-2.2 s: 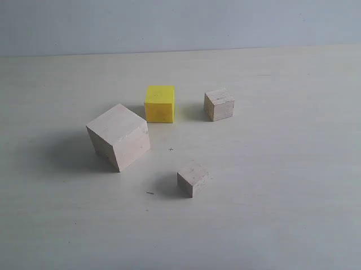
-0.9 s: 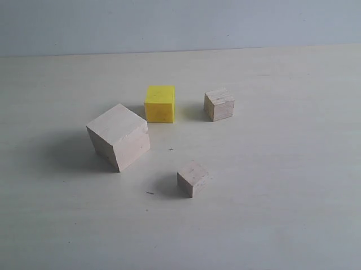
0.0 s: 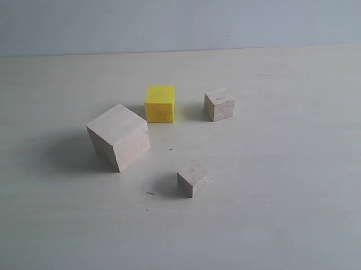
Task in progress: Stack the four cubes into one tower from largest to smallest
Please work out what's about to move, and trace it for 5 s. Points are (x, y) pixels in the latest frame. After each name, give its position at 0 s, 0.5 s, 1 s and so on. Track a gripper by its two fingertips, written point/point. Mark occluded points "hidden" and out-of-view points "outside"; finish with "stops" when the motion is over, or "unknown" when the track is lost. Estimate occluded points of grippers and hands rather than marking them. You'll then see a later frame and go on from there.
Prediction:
large wooden cube: (118, 137) (118, 137) (118, 137) (118, 137) (118, 137) (129, 134) (137, 131) stops
robot's left gripper: outside (2, 69)/(3, 69) (14, 49)/(14, 49) (63, 144)/(64, 144) (85, 145)/(86, 145) (110, 149)/(111, 149) (133, 142)/(133, 142) (143, 141)/(144, 141) (116, 74)/(116, 73) (53, 52)/(53, 52) (51, 54)/(52, 54)
robot's right gripper: outside (321, 56)/(321, 56) (307, 62)/(308, 62) (298, 78)/(299, 78) (297, 83)/(298, 83) (299, 82)/(299, 82) (299, 82)/(299, 82) (299, 82)/(299, 82) (289, 58)/(289, 58) (180, 43)/(204, 46) (144, 60)/(181, 72)

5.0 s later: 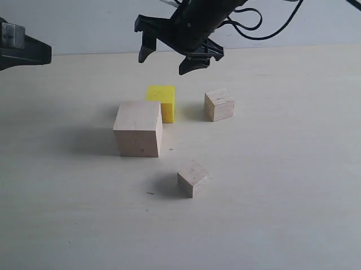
yellow cube: (160, 104) (160, 104) (160, 104) (160, 104) (165, 86) (173, 61) (151, 80) (133, 95) (135, 99) (136, 102) (136, 106)
robot's left gripper: (51, 54)/(52, 54) (53, 58)/(53, 58) (54, 62)/(54, 62) stops
robot's right gripper: (144, 60)/(181, 72) (145, 69)/(181, 80) (145, 87)/(181, 95) (148, 93)/(178, 100) (157, 85)/(188, 87) (156, 51)/(190, 56) (120, 61)/(160, 69) (115, 82)/(153, 91) (121, 90)/(158, 99) (120, 91)/(156, 100) (118, 91)/(157, 102)

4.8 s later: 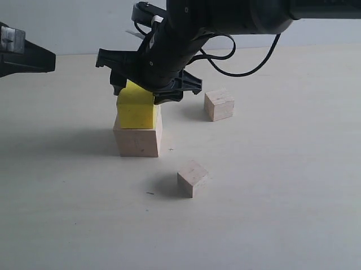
yellow cube: (136, 105) (135, 107) (134, 108) (134, 108) (134, 108) (134, 108) (133, 108) (129, 109) (132, 106) (135, 104) (135, 104)
robot's left gripper: (55, 62)/(56, 62) (55, 63)/(56, 63) (56, 64)/(56, 64) (59, 77)/(59, 77) (95, 109)/(95, 109) (104, 110)/(104, 110) (109, 112)/(109, 112) (113, 113)/(113, 113) (116, 99)/(116, 99) (116, 104)/(116, 104) (104, 105)/(104, 105)
robot's right gripper: (119, 91)/(156, 101) (117, 98)/(157, 111) (116, 102)/(156, 115) (119, 68)/(163, 79) (193, 66)/(194, 66) (180, 104)/(181, 104) (158, 113)/(158, 113) (150, 113)/(150, 113) (154, 108)/(154, 108) (157, 104)/(158, 104) (174, 99)/(175, 99)

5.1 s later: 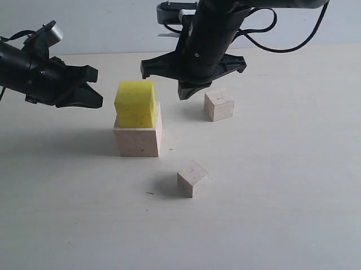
large wooden cube: (138, 129) (138, 129) (141, 129) (148, 128) (152, 128) (154, 127) stops
yellow cube: (135, 104) (135, 104) (139, 104) (146, 103) (151, 103) (153, 103) stops
robot's left gripper: (102, 104)/(102, 104) (107, 131)/(107, 131) (120, 127)/(120, 127) (128, 128)/(128, 128) (131, 121)/(131, 121) (134, 126)/(134, 126) (135, 127)/(135, 127) (123, 119)/(124, 119) (60, 59)/(61, 59) (9, 21)/(9, 21) (12, 29)/(12, 29)
robot's right gripper: (182, 96)/(183, 96) (227, 88)/(227, 88) (244, 72)/(244, 72) (243, 72)/(243, 72) (242, 72)/(242, 72) (242, 72)/(242, 72) (242, 72)/(242, 72) (242, 71)/(242, 71) (262, 63)/(262, 63) (197, 88)/(230, 82) (200, 86)/(232, 76)

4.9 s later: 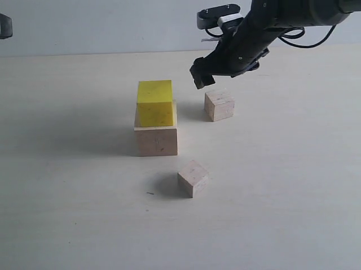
medium wooden cube: (219, 105) (218, 107) (222, 74) (209, 52) (173, 47) (159, 52) (157, 55) (155, 67) (154, 73) (154, 75) (154, 76)
robot's left gripper: (12, 28)/(12, 28) (13, 30)/(13, 30) (13, 30)/(13, 30) (13, 37)/(13, 37) (18, 42)/(18, 42) (34, 47)/(35, 47) (35, 46)/(35, 46) (31, 40)/(31, 40) (35, 41)/(35, 41) stops
robot's right gripper: (200, 85)/(232, 75) (207, 101)/(228, 95) (213, 62)/(239, 57) (180, 48)/(213, 45) (141, 22)/(180, 21) (139, 46)/(175, 48) (139, 39)/(174, 42) (136, 53)/(170, 55) (140, 62)/(174, 63) (138, 60)/(172, 60) (136, 64)/(170, 64)

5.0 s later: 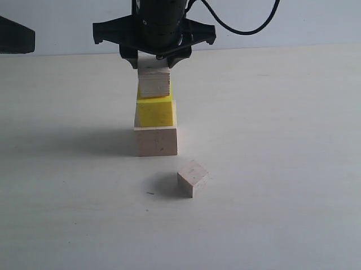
robot's right gripper: (136, 64)/(170, 64) (136, 64)/(170, 64) (135, 65)/(168, 66) (136, 64)/(169, 65) (139, 66)/(172, 66) (139, 66)/(172, 66) (137, 66)/(170, 66) (137, 66)/(170, 66) (137, 66)/(170, 66) (132, 65)/(172, 66) (131, 70)/(172, 71)

